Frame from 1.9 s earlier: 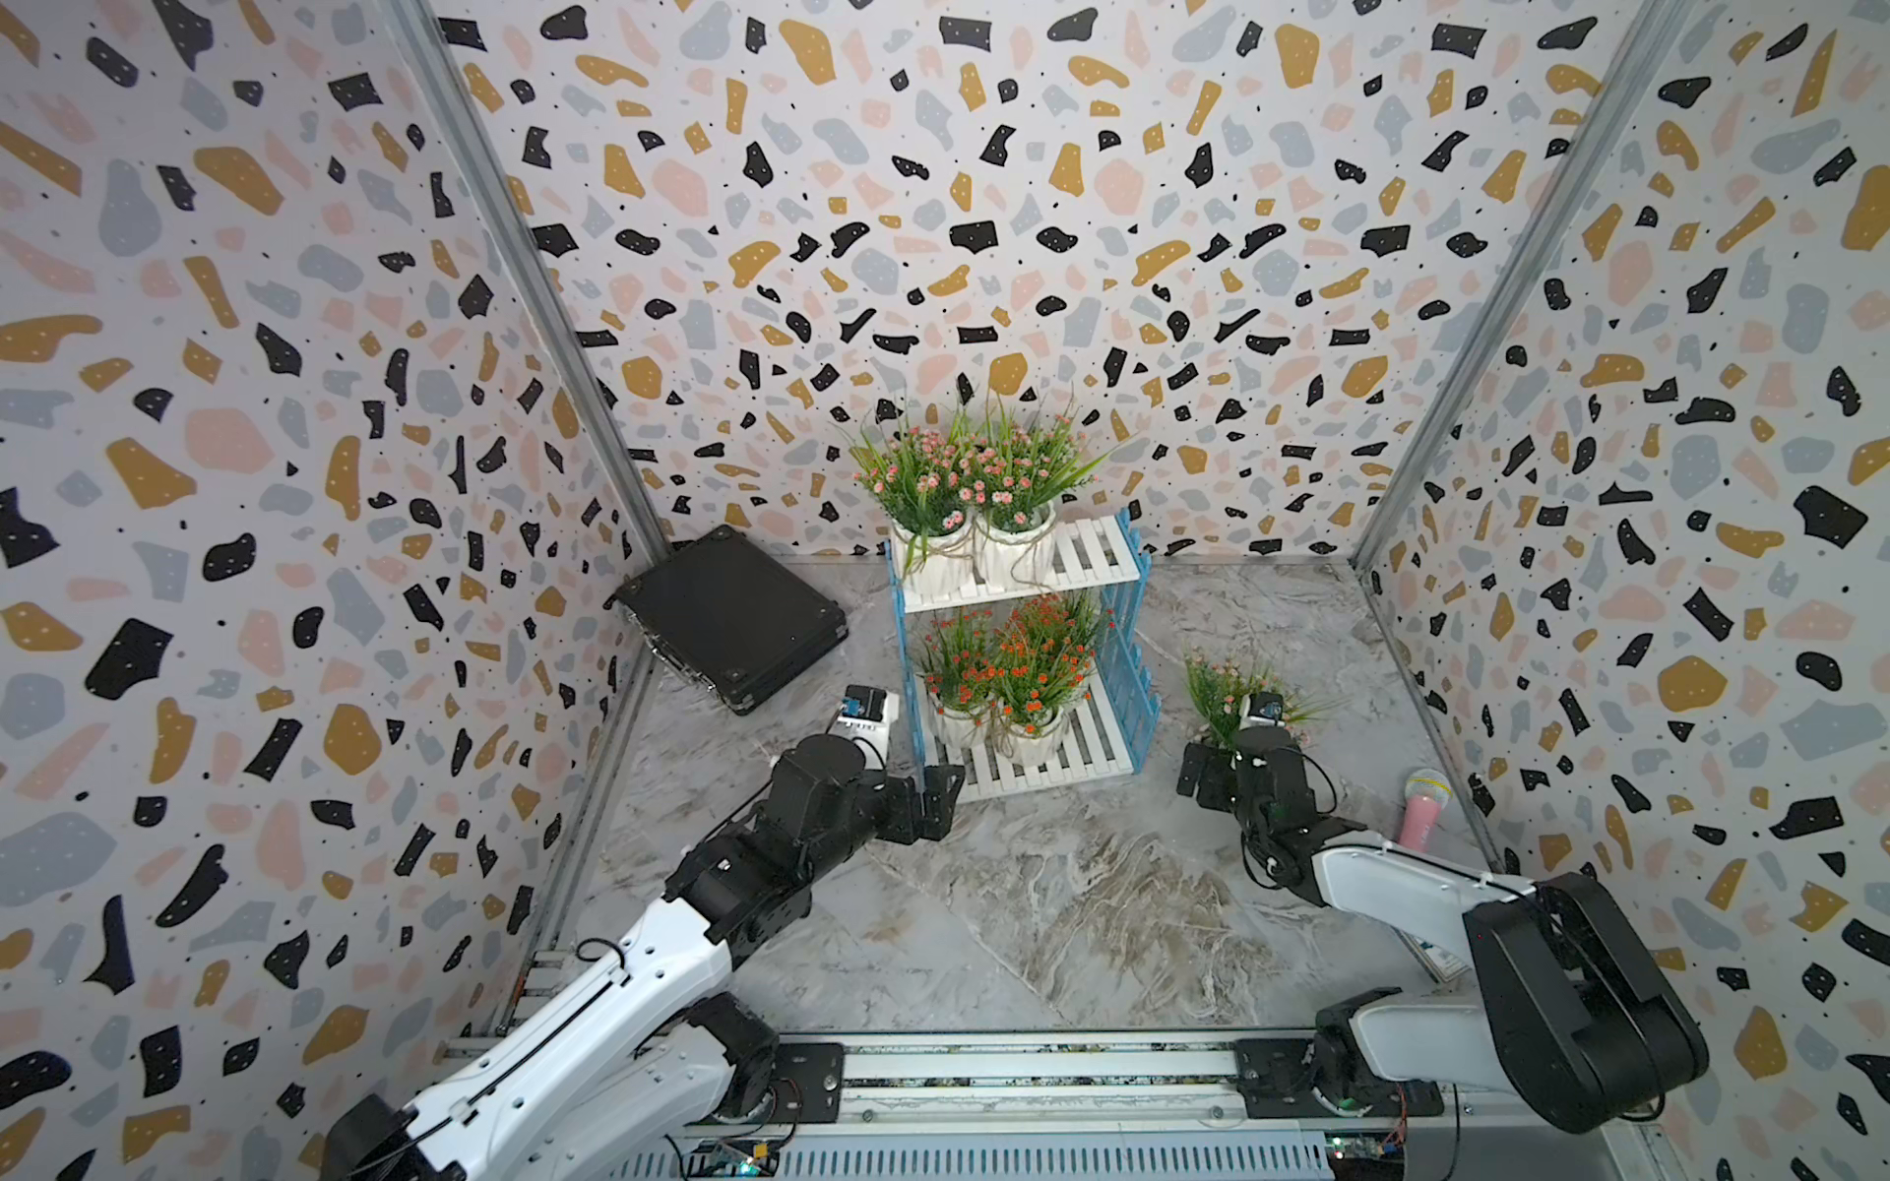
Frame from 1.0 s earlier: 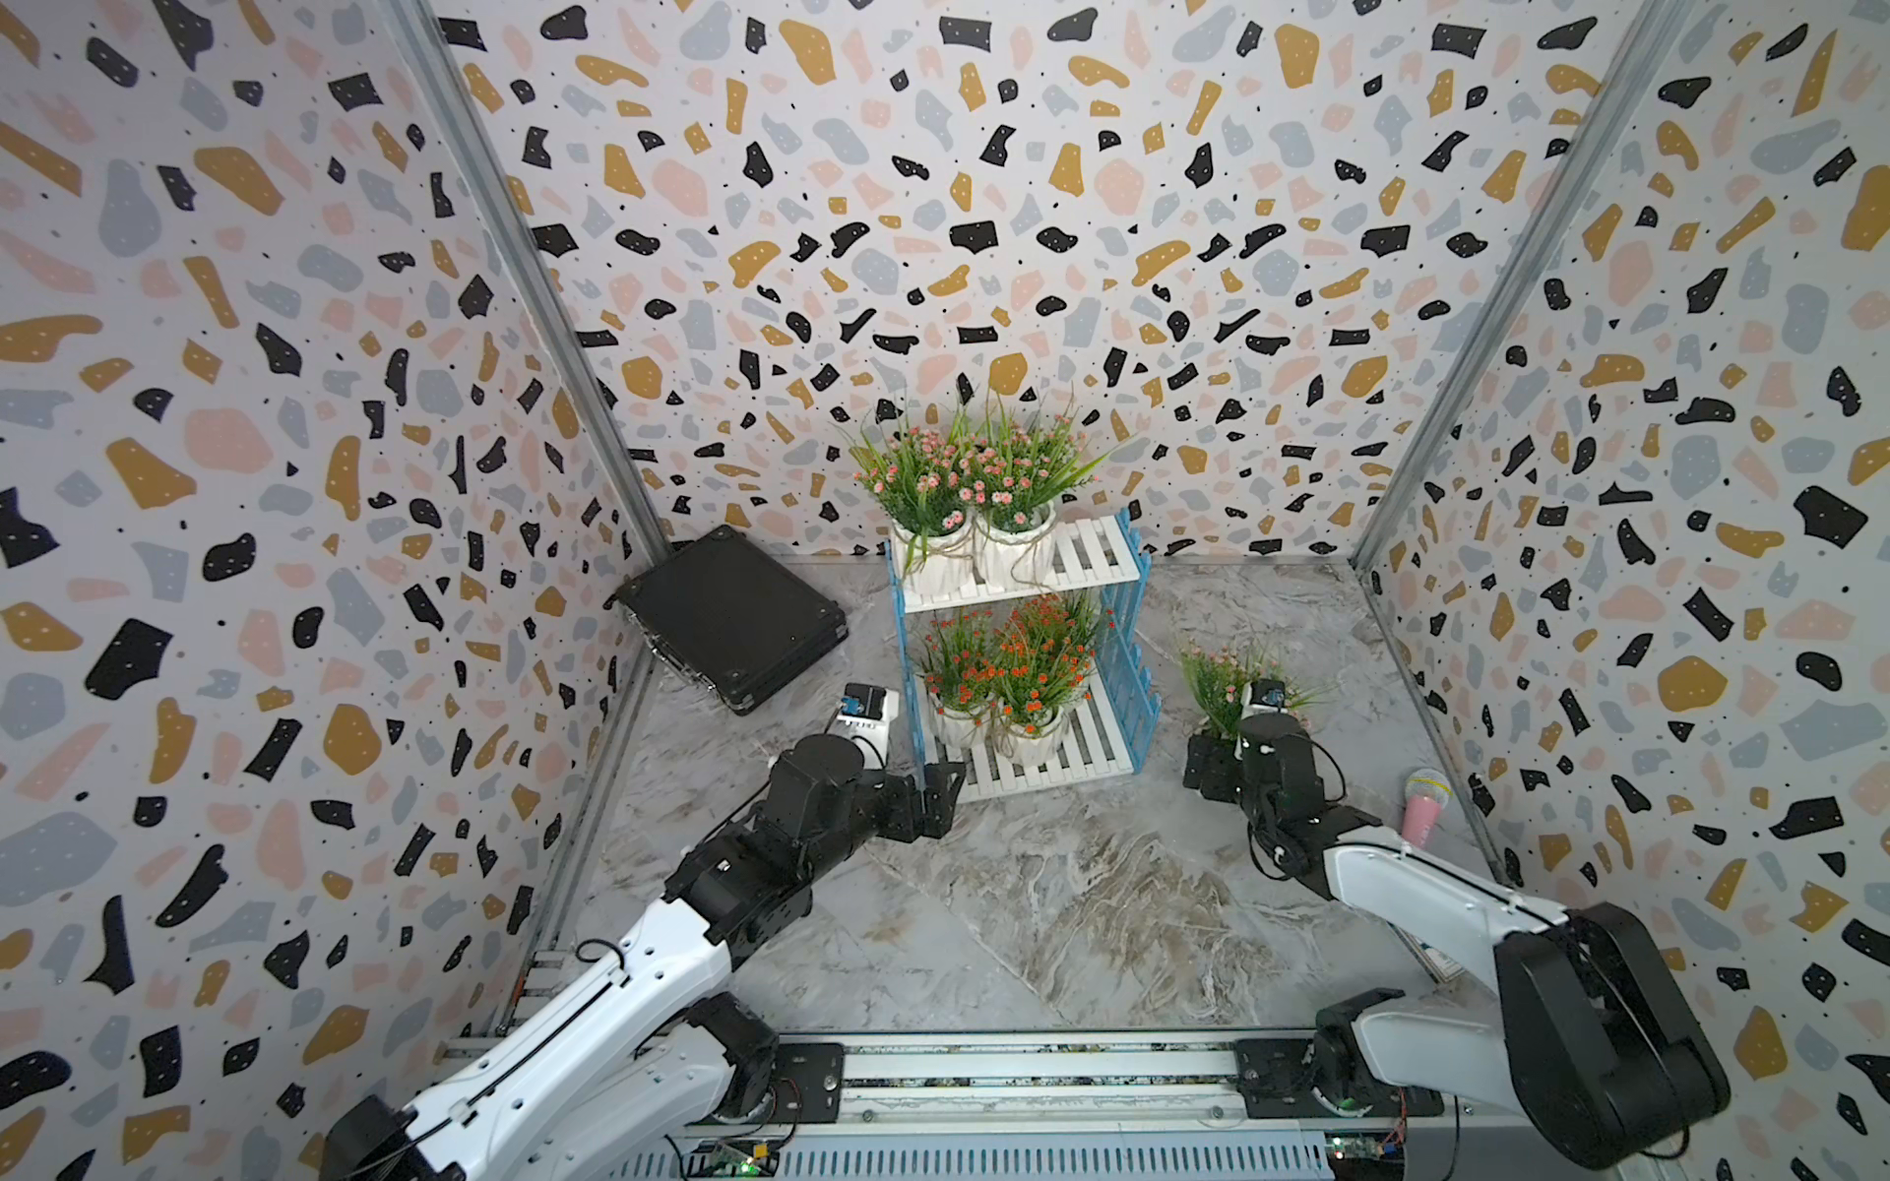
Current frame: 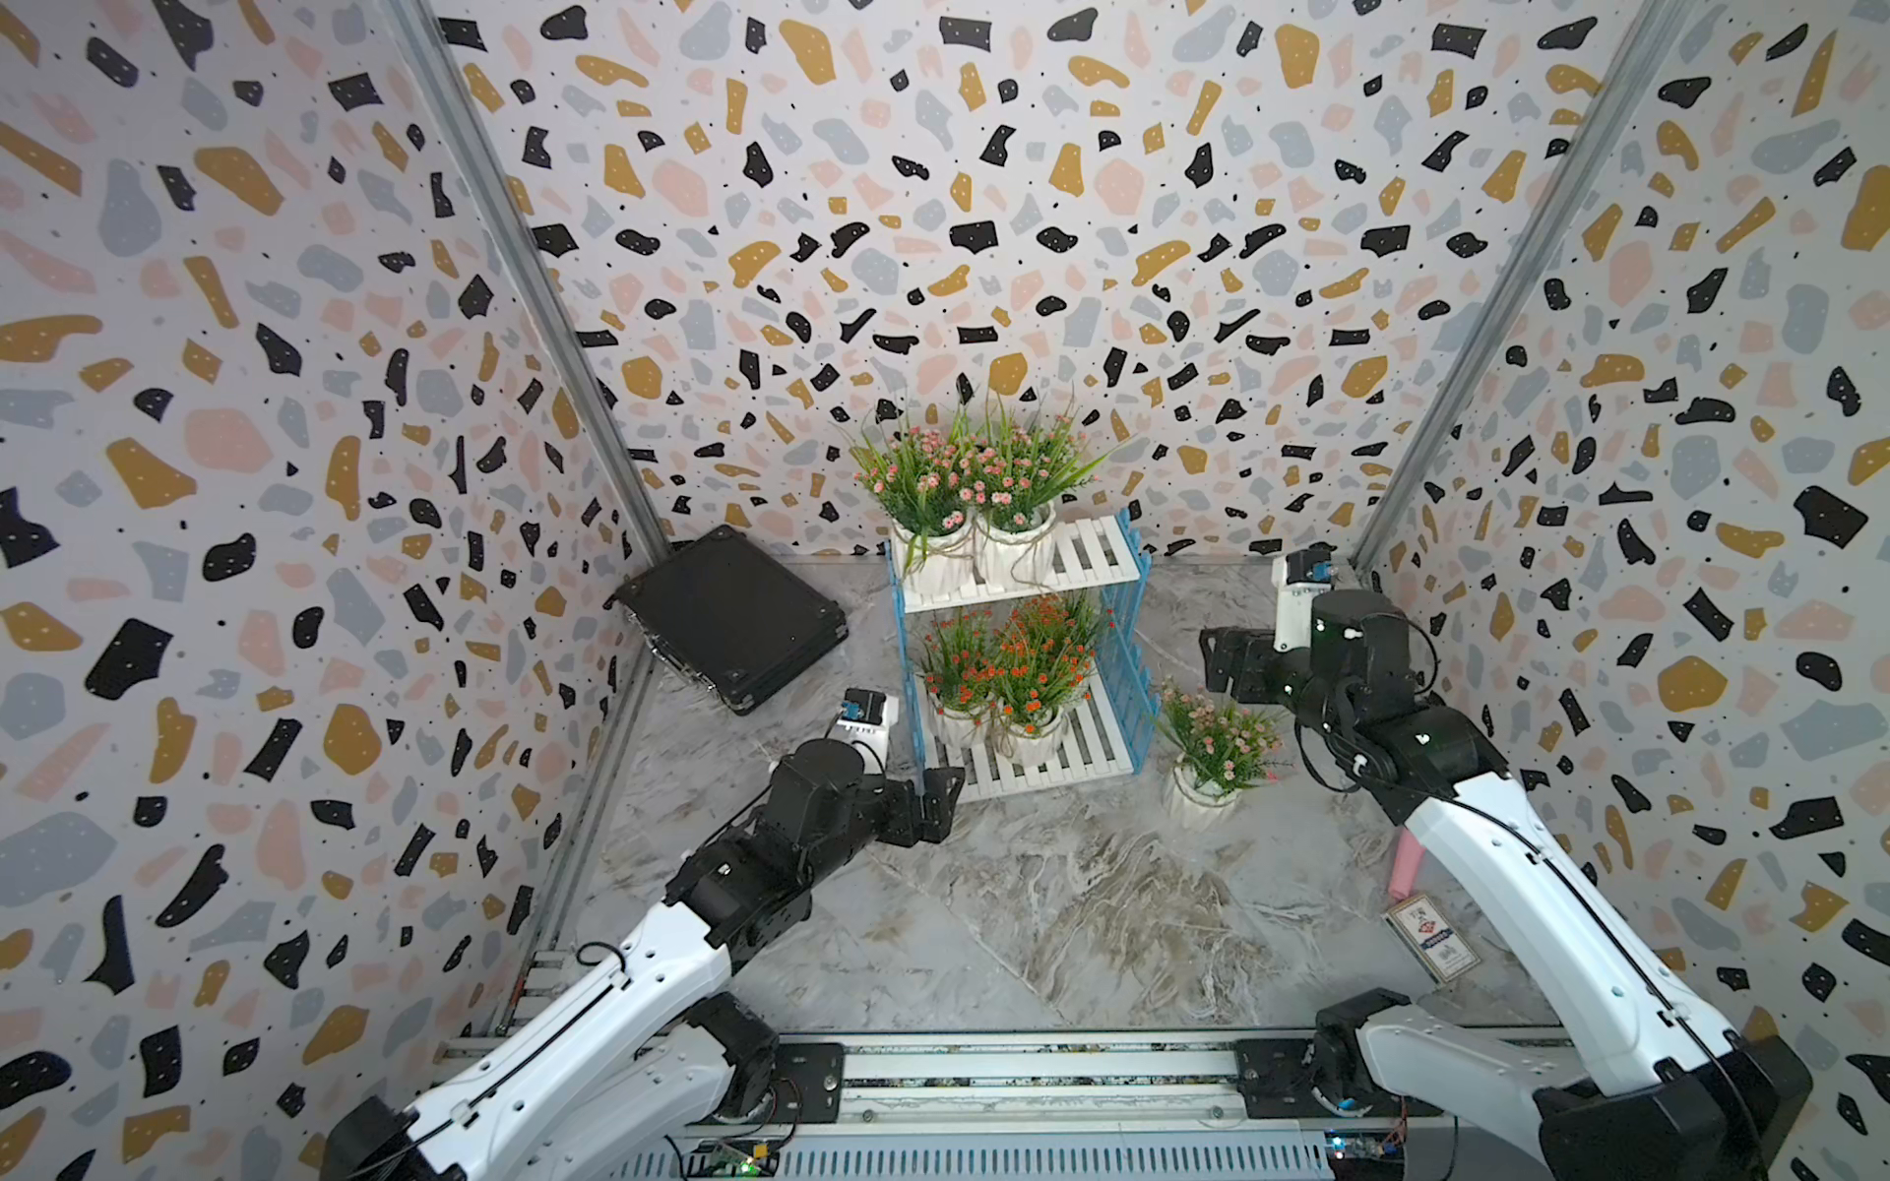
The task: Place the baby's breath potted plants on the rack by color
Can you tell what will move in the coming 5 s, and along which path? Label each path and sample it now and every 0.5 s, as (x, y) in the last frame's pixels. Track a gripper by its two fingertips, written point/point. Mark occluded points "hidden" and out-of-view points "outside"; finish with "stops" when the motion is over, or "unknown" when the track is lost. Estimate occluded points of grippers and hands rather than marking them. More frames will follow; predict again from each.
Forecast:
pink baby's breath in white pot: (1208, 756) (1208, 756) (1208, 756) (1208, 756) (1202, 744) (1199, 738) (1205, 735) (1222, 685) (1193, 578) (1139, 502) (1107, 487)
robot's right gripper: (1207, 629)/(1275, 635) (1132, 706)/(1196, 696) (1104, 832)/(1172, 823) (1157, 792)/(1229, 801) (1172, 751)/(1242, 764) (1173, 736)/(1241, 749) (1179, 733)/(1238, 745) (1201, 714)/(1264, 723) (1182, 570)/(1250, 570) (1103, 495)/(1166, 492) (1079, 474)/(1140, 470)

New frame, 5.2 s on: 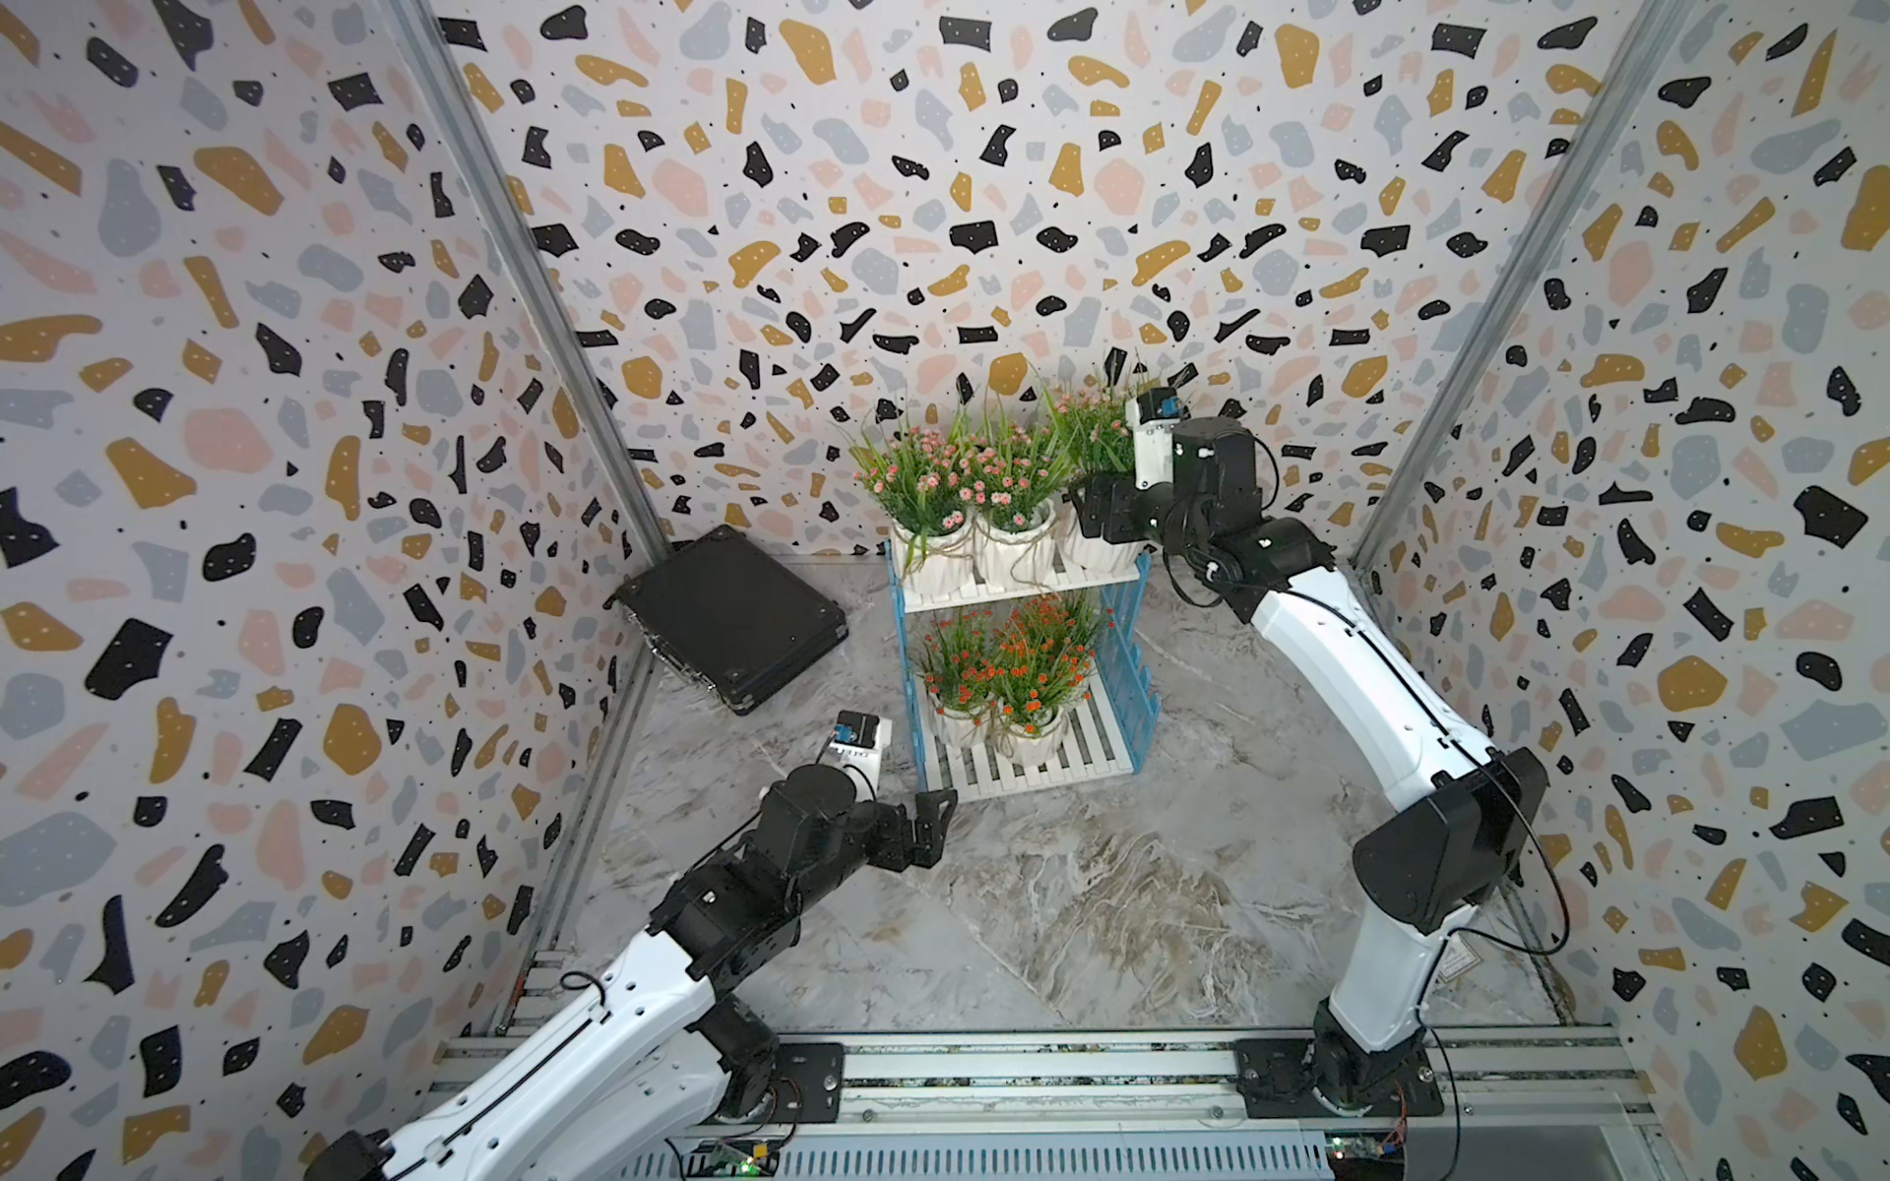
robot's left gripper: (880, 782)/(954, 796) (880, 782)/(954, 797) (879, 782)/(954, 797) (880, 783)/(954, 797) (880, 783)/(954, 798) (882, 761)/(959, 774) (779, 664)/(865, 654) (733, 749)/(809, 740) (746, 736)/(821, 734) stops
robot's right gripper: (1071, 479)/(1131, 475) (1050, 490)/(1111, 479) (1046, 485)/(1120, 470) (1045, 478)/(1120, 461) (1047, 470)/(1123, 453) (1121, 515)/(1201, 494) (1202, 683)/(1278, 675) (1235, 718)/(1302, 732) (1254, 742)/(1322, 753) (1258, 752)/(1327, 760) (1251, 714)/(1320, 719)

